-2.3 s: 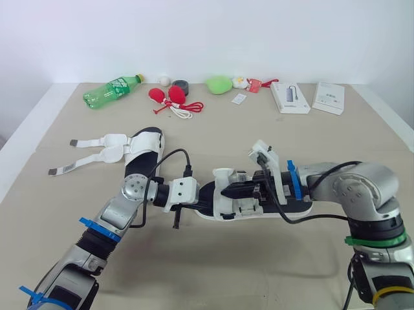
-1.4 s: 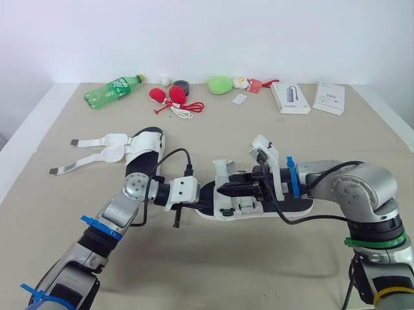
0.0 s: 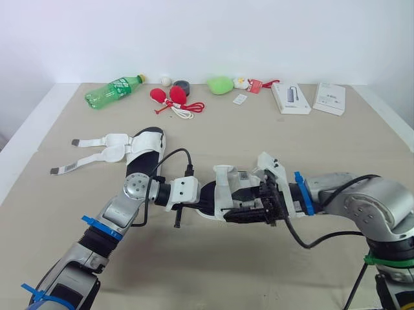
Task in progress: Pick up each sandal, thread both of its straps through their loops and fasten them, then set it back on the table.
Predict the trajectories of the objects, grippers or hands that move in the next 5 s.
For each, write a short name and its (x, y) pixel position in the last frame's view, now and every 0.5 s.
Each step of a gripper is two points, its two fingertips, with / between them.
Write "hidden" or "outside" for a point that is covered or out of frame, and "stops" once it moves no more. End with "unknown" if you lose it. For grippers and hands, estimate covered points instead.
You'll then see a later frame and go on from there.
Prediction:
right gripper: (231, 195)/(223, 218) (243, 207)/(241, 232) (237, 196)/(235, 220) (239, 219)/(233, 241) (233, 213)/(224, 234) (229, 218)/(224, 227) (230, 231)/(227, 235) (233, 250)/(232, 254) (244, 242)/(247, 267) (239, 223)/(251, 251) (225, 221)/(239, 238)

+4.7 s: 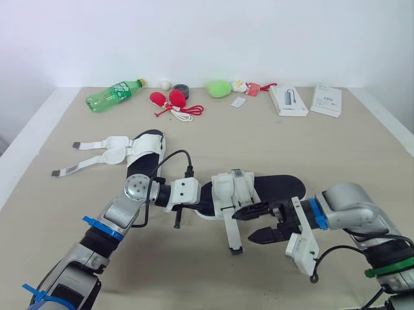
black sandal with white straps: (248, 195) (247, 194) (247, 194) (247, 192) (246, 192) (246, 192) (247, 193) (249, 193) (243, 192) stops
left gripper: (211, 204)/(210, 209) (211, 204)/(210, 209) (211, 204)/(210, 209) (211, 204)/(210, 209) (211, 204)/(210, 209) (211, 204)/(211, 209) (212, 204)/(211, 209) (213, 204)/(212, 208) (210, 175)/(208, 199) (210, 173)/(208, 206) (211, 180)/(208, 218)
right gripper: (232, 217)/(248, 238) (221, 224)/(233, 238) (223, 225)/(227, 231) (213, 190)/(215, 187) (217, 185)/(222, 170) (212, 178)/(215, 167) (211, 174)/(214, 169) (234, 144)/(238, 136) (266, 176)/(269, 153) (260, 185)/(261, 157) (245, 183)/(244, 155)

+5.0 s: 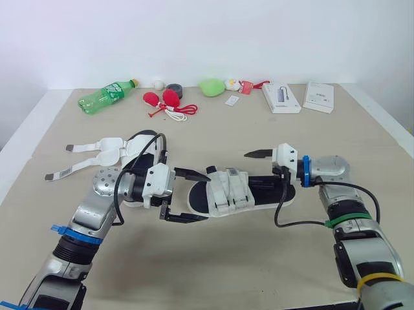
black sandal with white straps: (240, 192) (237, 193) (237, 191) (291, 169) (309, 165) (320, 167) stops
left gripper: (211, 180)/(208, 218) (212, 180)/(210, 218) (213, 179)/(212, 217) (216, 173)/(215, 210) (214, 168)/(219, 200) (212, 163)/(223, 190) (216, 166)/(226, 194) (189, 158)/(208, 177) (162, 150)/(190, 159) (136, 159)/(176, 165) (141, 160)/(165, 163)
right gripper: (245, 183)/(244, 155) (242, 180)/(241, 163) (240, 173)/(240, 170) (301, 170)/(304, 167) (317, 168)/(321, 165) (322, 166)/(327, 163) (310, 167)/(321, 160) (270, 171)/(276, 153) (229, 175)/(232, 146) (224, 173)/(226, 144) (219, 169)/(223, 141)

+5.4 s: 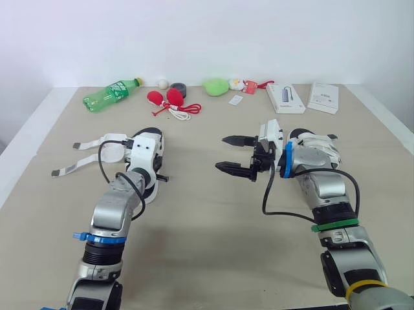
black sandal with white straps: (142, 164) (173, 173) (204, 204) (204, 200) (203, 195) (202, 201) stops
left gripper: (149, 157)/(155, 158) (181, 173)/(184, 179) (202, 214)/(203, 220) (204, 209)/(205, 214) (206, 203)/(206, 209) (199, 197)/(203, 226) (180, 171)/(183, 191) (182, 163)/(192, 177) (184, 170)/(195, 177) (192, 172)/(200, 172) (197, 168)/(204, 166)
right gripper: (215, 165)/(221, 139) (224, 168)/(228, 142) (237, 187)/(240, 158) (235, 186)/(239, 158) (234, 186)/(237, 157) (235, 187)/(239, 159) (240, 192)/(243, 170) (240, 192)/(241, 189) (237, 195)/(238, 192) (238, 199)/(239, 195) (240, 202)/(240, 198)

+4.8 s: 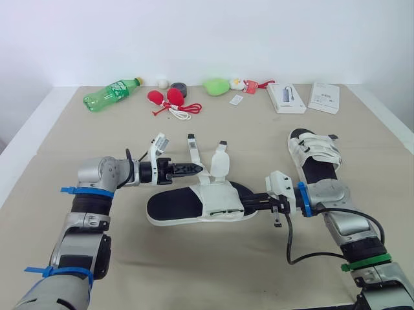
left gripper: (196, 170)/(204, 169) (199, 164)/(205, 163) (202, 159)/(206, 156) (205, 153)/(208, 150) (215, 144)/(216, 146) (210, 184)/(208, 188) (210, 170)/(209, 174) (213, 173)/(210, 178) (207, 172)/(200, 185) (212, 152)/(205, 177) (222, 137)/(219, 171)

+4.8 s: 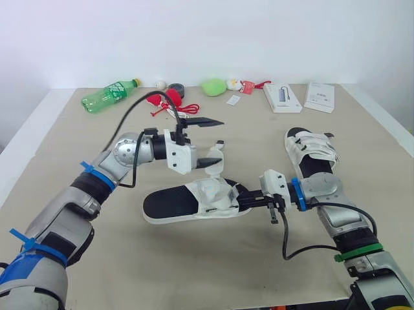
left gripper: (224, 123)/(223, 160) (217, 158)/(214, 189) (226, 169)/(221, 199) (238, 178)/(229, 209) (235, 186)/(229, 215) (232, 194)/(228, 221) (230, 191)/(228, 216) (229, 180)/(227, 206) (232, 185)/(230, 211) (235, 194)/(234, 220) (238, 200)/(240, 225)

